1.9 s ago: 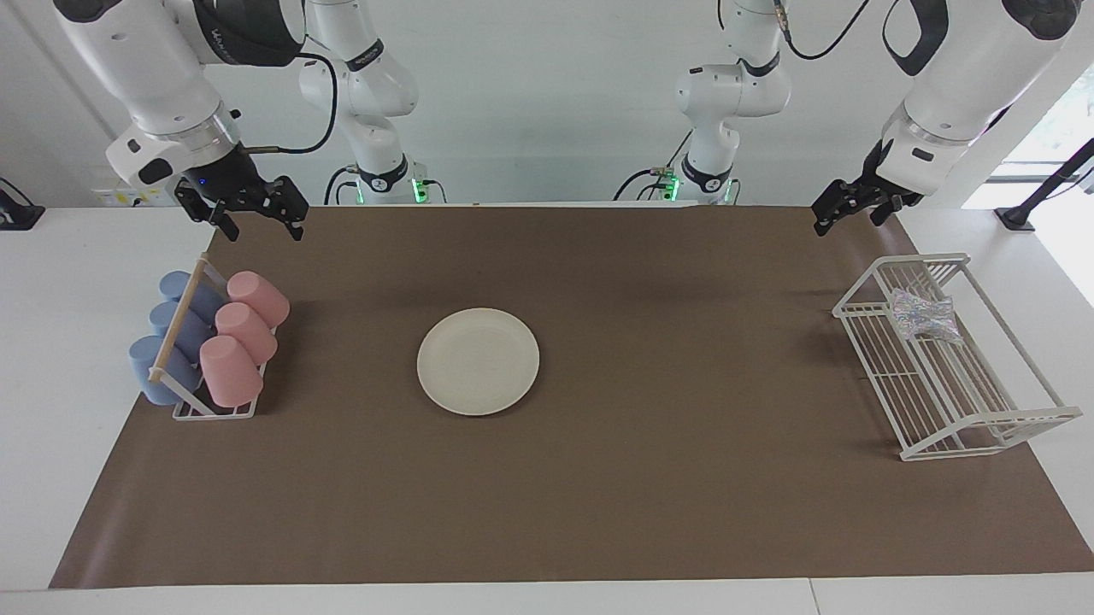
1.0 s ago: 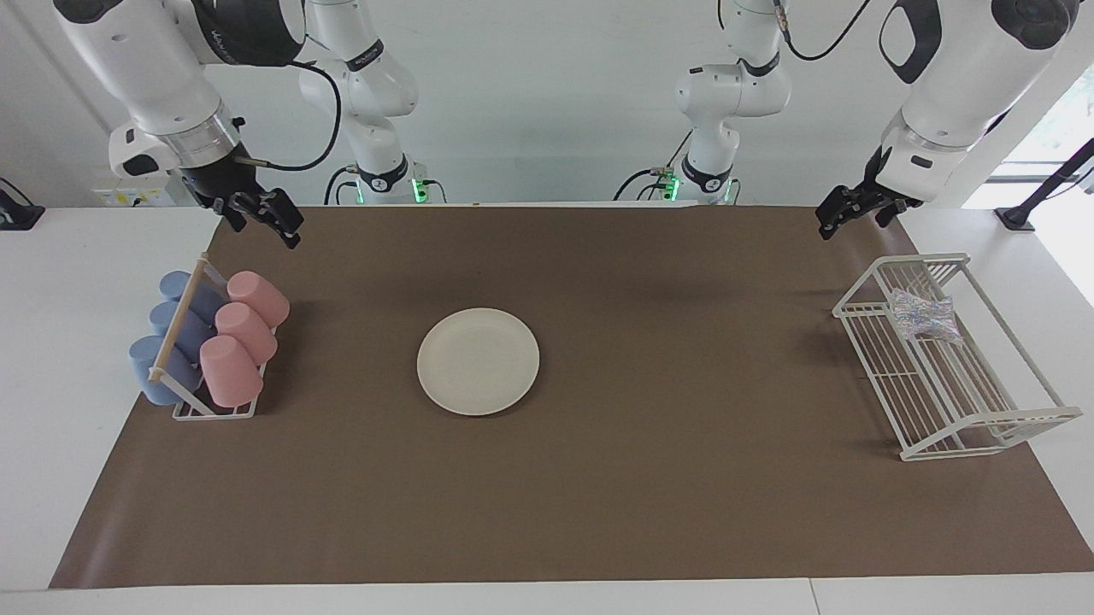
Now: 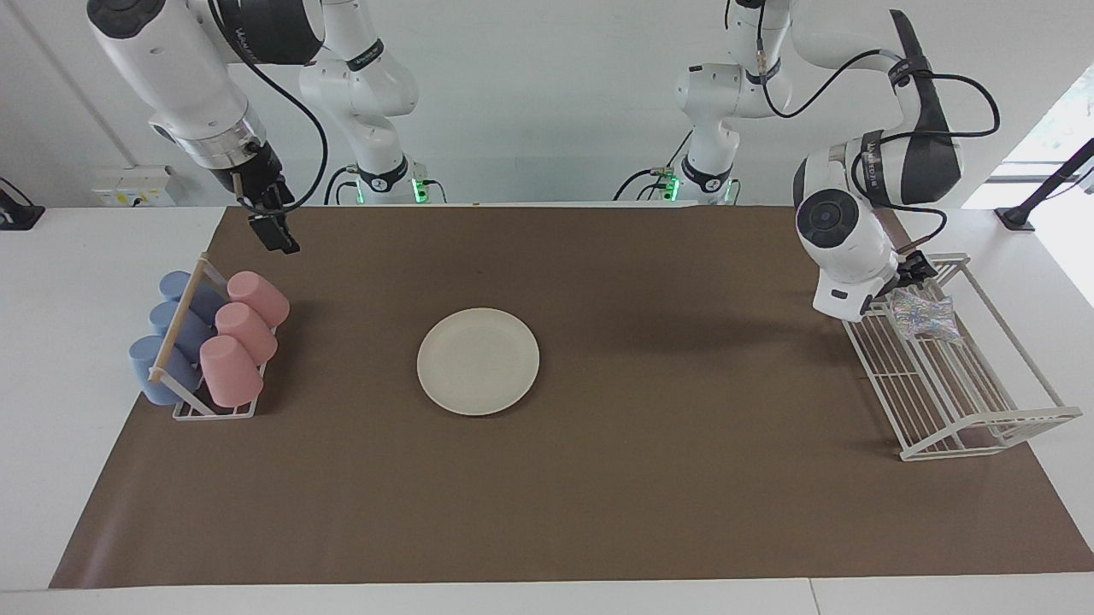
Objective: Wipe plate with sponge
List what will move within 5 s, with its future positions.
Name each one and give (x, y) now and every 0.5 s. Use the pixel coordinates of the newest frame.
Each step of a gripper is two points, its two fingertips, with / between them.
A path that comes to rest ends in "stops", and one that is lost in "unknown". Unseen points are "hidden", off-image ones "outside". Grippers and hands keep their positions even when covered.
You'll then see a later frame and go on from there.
silver mesh sponge: (923, 316) (924, 316) (928, 318) (932, 320) (890, 307) (824, 282) (759, 260) (698, 244) (650, 222) (642, 216) (639, 215)
robot's left gripper: (863, 306)/(918, 284) (879, 318)/(935, 296) (900, 315)/(926, 305) (912, 311)/(915, 310) (881, 287)/(884, 285) (814, 263)/(816, 262) (765, 247)/(766, 247) (715, 229)/(716, 230) (669, 211)/(669, 212) (661, 202)/(661, 204) (656, 201)/(656, 202)
robot's right gripper: (290, 205)/(294, 250) (392, 183)/(396, 227) (425, 176)/(432, 218) (444, 175)/(451, 216) (485, 169)/(486, 208) (486, 172)/(482, 213) (520, 183)/(517, 212) (550, 188)/(551, 227) (592, 196)/(598, 235) (600, 197)/(607, 235) (613, 195)/(622, 232)

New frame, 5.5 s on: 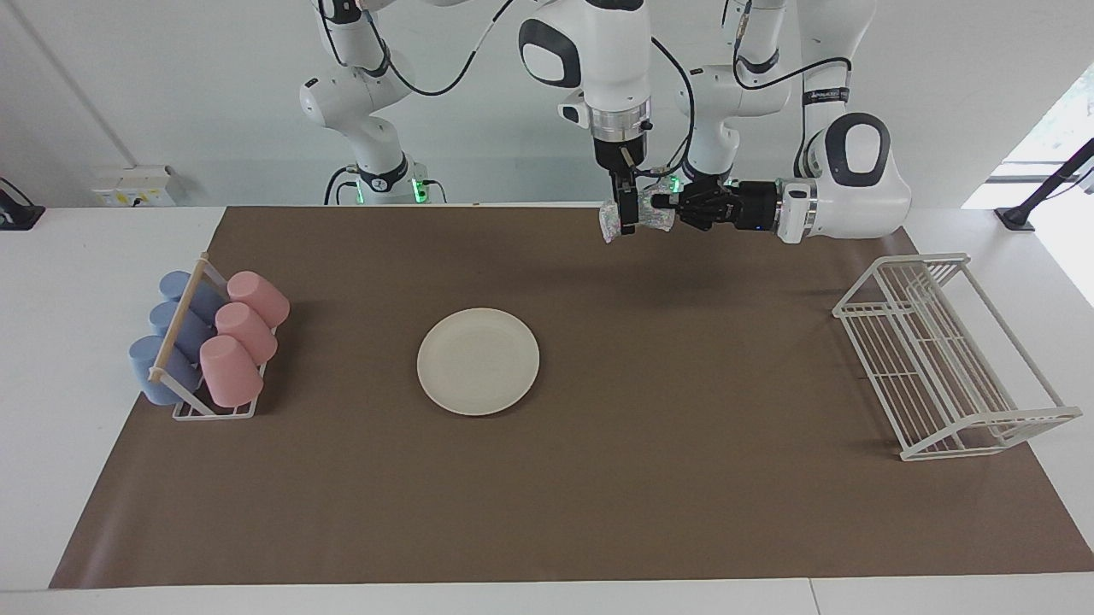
silver mesh sponge: (636, 215) (635, 214) (633, 215) (583, 258) (520, 317) (509, 336) (479, 352) (498, 343) (488, 349) (464, 357) (498, 342)
robot's left gripper: (657, 201)/(656, 203) (656, 202)/(656, 203) (659, 195)/(657, 209) (671, 192)/(675, 219) (711, 208)/(723, 228) (750, 238)/(776, 246) (752, 245)/(790, 251) stops
robot's right gripper: (621, 199)/(628, 233) (623, 220)/(624, 228) (620, 223)/(621, 227) (592, 251)/(593, 255) (504, 332)/(505, 336) (501, 349)/(502, 352) (465, 362)/(467, 365) (481, 354)/(483, 357) (490, 352)/(492, 356) (444, 370)/(447, 373) (504, 345)/(507, 348)

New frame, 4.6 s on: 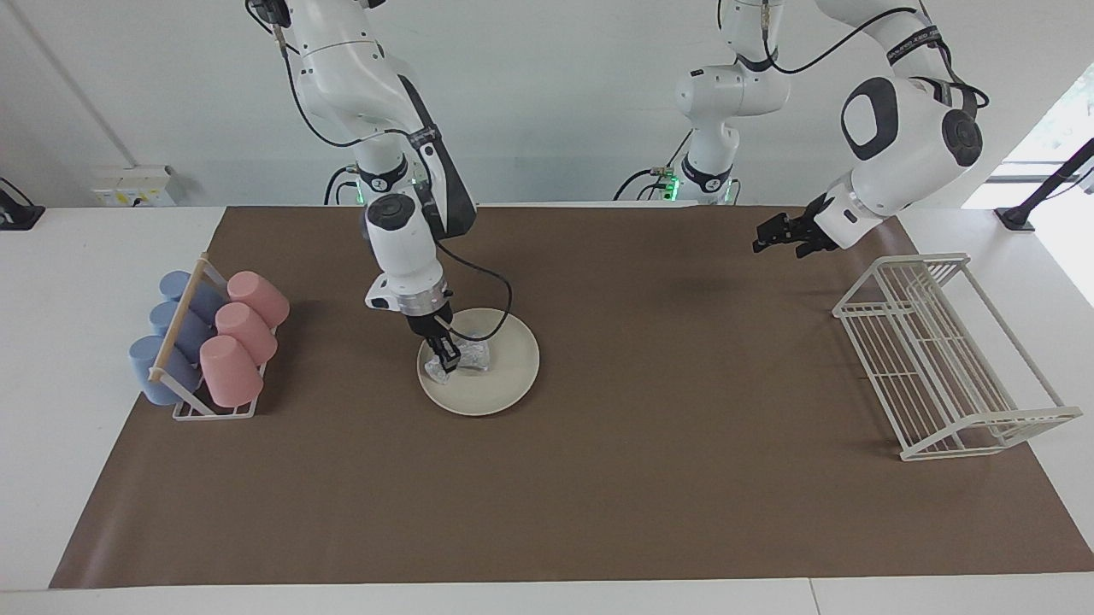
silver mesh sponge: (458, 359) (513, 336) (533, 324) (588, 275) (638, 231) (638, 231) (638, 232) (638, 232) (638, 232) (641, 235) (660, 240)
robot's left gripper: (757, 248)/(797, 253) (759, 250)/(798, 252) (762, 255)/(801, 256) (760, 259)/(800, 260) (714, 250)/(745, 255) (705, 234)/(718, 244) (670, 217)/(682, 234) (660, 221)/(667, 230) (662, 226)/(663, 226) (666, 227)/(667, 228) (690, 233)/(691, 234)
robot's right gripper: (448, 369)/(451, 372) (507, 344)/(509, 347) (511, 343)/(513, 346) (570, 288)/(572, 291) (628, 240)/(629, 243) (626, 242)/(627, 245) (626, 242)/(627, 245) (626, 242)/(627, 246) (626, 242)/(627, 246) (618, 235)/(628, 258) (526, 245)/(555, 272)

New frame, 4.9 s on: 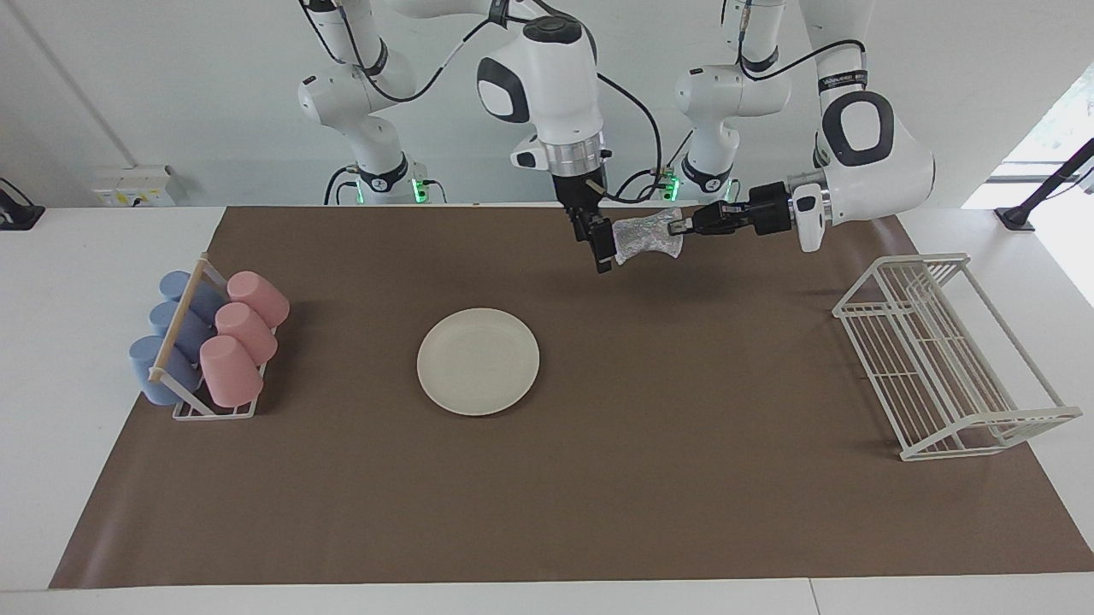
silver mesh sponge: (646, 236) (695, 250) (755, 254) (828, 250) (907, 260) (974, 288) (954, 313) (937, 323) stops
robot's left gripper: (679, 230)/(680, 231) (717, 241)/(718, 241) (770, 246)/(771, 246) (828, 234)/(830, 233) (906, 223)/(908, 221) (954, 277)/(956, 275) (936, 308)/(938, 307) (925, 316)/(927, 315) (914, 322)/(932, 310) (893, 332)/(943, 299) (881, 323)/(931, 288)
robot's right gripper: (555, 246)/(579, 275) (449, 252)/(493, 271) (326, 250)/(379, 256) (264, 247)/(320, 239) (259, 249)/(323, 240) (260, 249)/(324, 243) (267, 240)/(328, 243) (231, 243)/(292, 245) (218, 244)/(280, 243) stops

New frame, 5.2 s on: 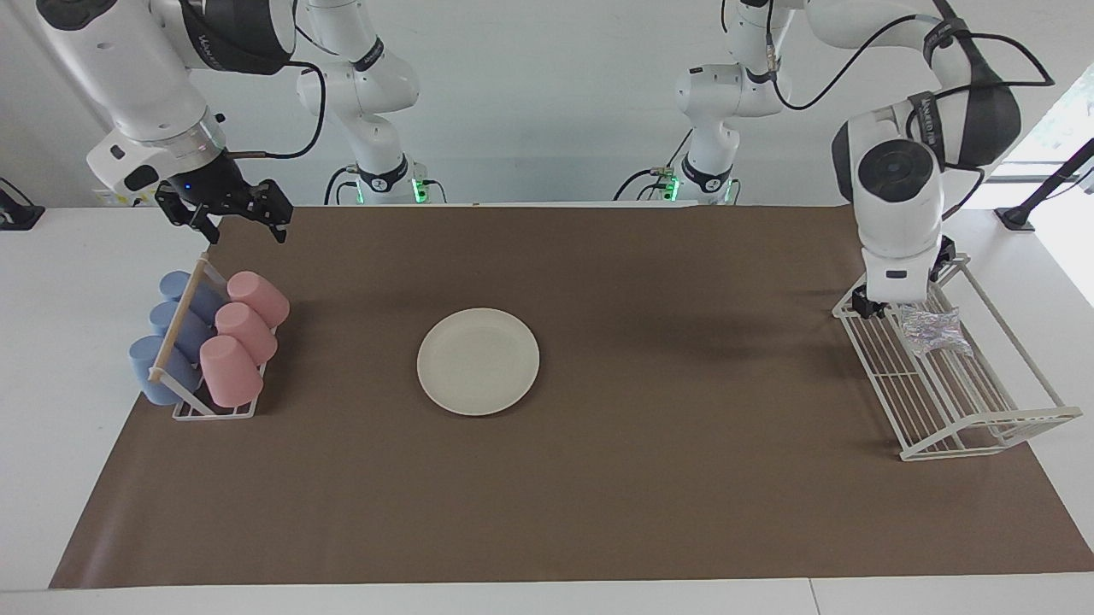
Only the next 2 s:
robot's left gripper: (881, 310)/(928, 276) (844, 249)/(886, 223) (810, 237)/(860, 230) stops

